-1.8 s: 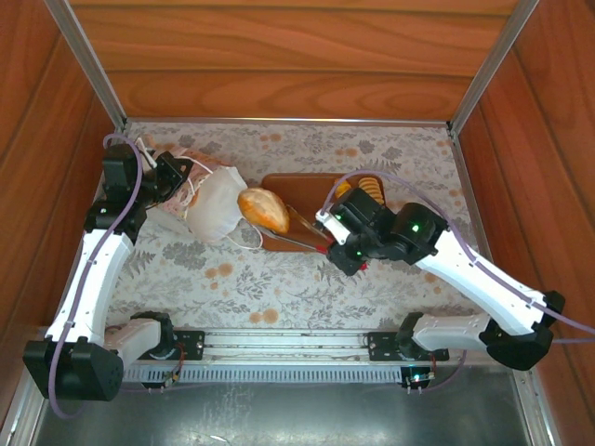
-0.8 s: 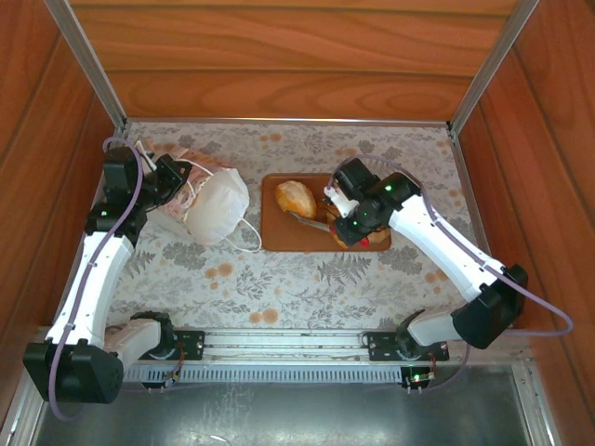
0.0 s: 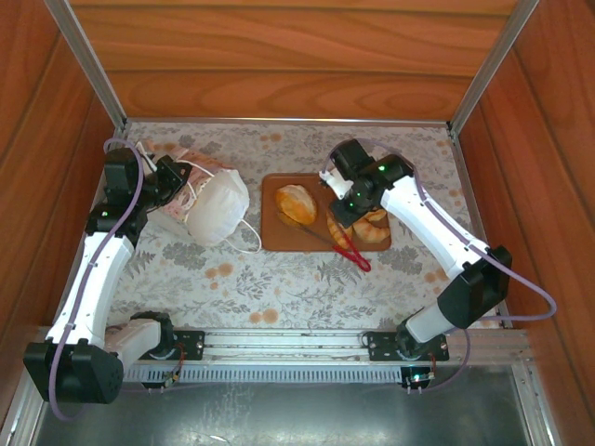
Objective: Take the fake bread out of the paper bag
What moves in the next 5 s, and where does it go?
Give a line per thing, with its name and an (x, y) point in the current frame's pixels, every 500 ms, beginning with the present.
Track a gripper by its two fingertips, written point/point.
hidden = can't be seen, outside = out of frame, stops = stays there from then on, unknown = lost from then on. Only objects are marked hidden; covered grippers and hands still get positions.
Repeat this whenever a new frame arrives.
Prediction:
red-handled metal tongs: (329, 238) (314, 262) (311, 267) (311, 267) (303, 275) (301, 277) (299, 279) (297, 279) (295, 278) (297, 276) (310, 266)
robot's right gripper: (338, 219)/(352, 209) (331, 231)/(343, 222) (320, 263)/(337, 257) (317, 264)/(337, 258) (315, 282)/(334, 277) (305, 292)/(328, 276) (307, 297)/(324, 282) (313, 301)/(329, 284) (309, 297)/(326, 277) (308, 293)/(320, 280) (320, 284)/(332, 273)

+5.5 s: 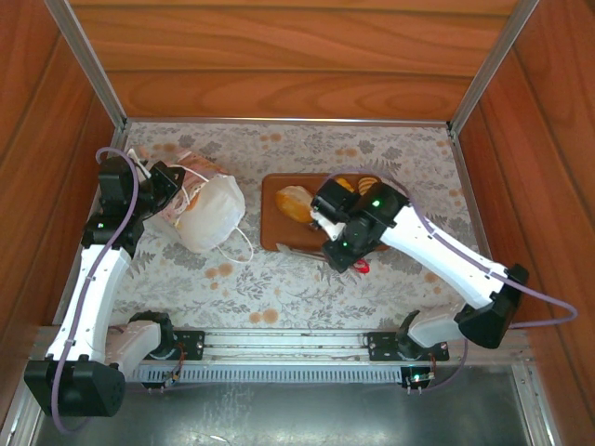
red-handled metal tongs: (323, 256) (319, 248) (316, 240) (310, 239) (309, 240) (309, 240) (311, 236) (314, 230) (317, 223) (320, 216) (321, 212)
robot's right gripper: (332, 265)/(346, 256) (334, 231)/(350, 225) (324, 224)/(339, 216) (321, 250)/(341, 242) (311, 260)/(334, 252) (305, 256)/(325, 248) (309, 255)/(323, 249) (315, 246)/(328, 241) (319, 231)/(333, 226) (320, 230)/(336, 224) (323, 222)/(340, 216)

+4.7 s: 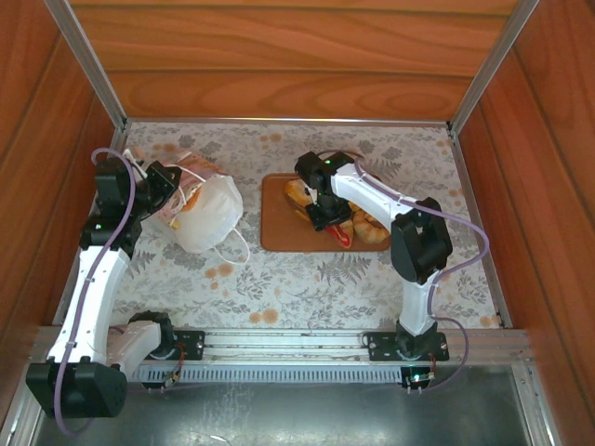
red-handled metal tongs: (321, 214) (321, 211) (321, 209) (322, 206) (319, 215) (317, 231) (314, 253) (312, 262) (311, 263) (310, 252) (304, 234)
robot's right gripper: (321, 229)/(337, 223) (326, 218)/(342, 212) (330, 212)/(346, 206) (324, 217)/(339, 213) (322, 231)/(336, 227) (317, 232)/(330, 229) (318, 272)/(331, 268) (313, 282)/(326, 276) (312, 282)/(327, 276) (313, 271)/(325, 266) (308, 243)/(320, 238)

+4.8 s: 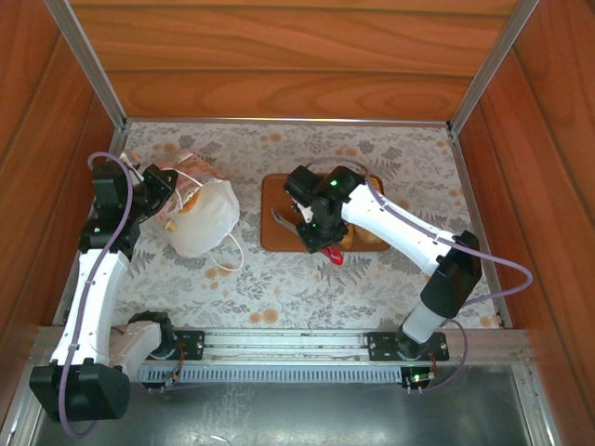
red-handled metal tongs: (309, 235) (297, 231) (258, 242) (227, 225) (216, 224) (213, 224) (213, 222) (213, 220) (221, 220) (234, 222) (241, 224)
orange glazed bread: (185, 196) (185, 196) (185, 193) (184, 191) (185, 188) hidden hidden hidden hidden hidden (202, 209)
robot's left gripper: (175, 172)/(175, 172) (176, 171)/(176, 171) (176, 165)/(176, 164) (180, 162)/(180, 162) (186, 163)/(186, 163) (187, 163)/(187, 163) (188, 163)/(188, 163) (188, 165)/(188, 164) (186, 170)/(186, 170) stops
robot's right gripper: (310, 250)/(322, 245) (295, 247)/(307, 242) (267, 259)/(276, 253) (229, 240)/(240, 236) (212, 239)/(223, 239) (204, 232)/(215, 234) (199, 228)/(209, 232) (205, 233)/(210, 234) (217, 228)/(221, 228) (242, 238)/(247, 237) (242, 238)/(252, 237)

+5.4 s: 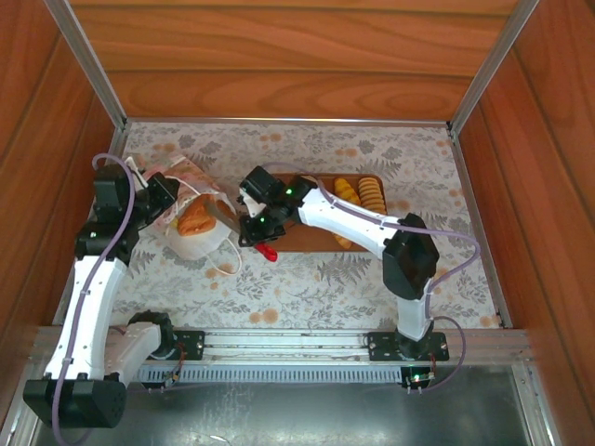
red-handled metal tongs: (239, 230) (237, 242) (231, 234) (230, 233) (230, 232) (239, 228) (256, 230) (306, 245) (328, 233) (313, 217) (313, 208)
orange glazed bread: (197, 215) (196, 218) (200, 213) (201, 211) (202, 209) (205, 210) (215, 214) (260, 227) (293, 224) (279, 211) (282, 201)
robot's left gripper: (177, 181)/(177, 181) (179, 187)/(179, 187) (185, 182)/(185, 182) (190, 172)/(190, 172) (191, 173)/(191, 173) (192, 174)/(192, 174) (191, 177)/(191, 177) (185, 178)/(185, 177) (176, 180)/(177, 179) stops
robot's right gripper: (240, 245)/(250, 243) (239, 260)/(248, 256) (232, 249)/(245, 246) (227, 246)/(243, 242) (230, 250)/(241, 247) (236, 244)/(244, 242) (255, 247)/(262, 246) (315, 264)/(321, 261) (336, 248)/(341, 244) (320, 229)/(325, 225) (317, 219)/(323, 214)

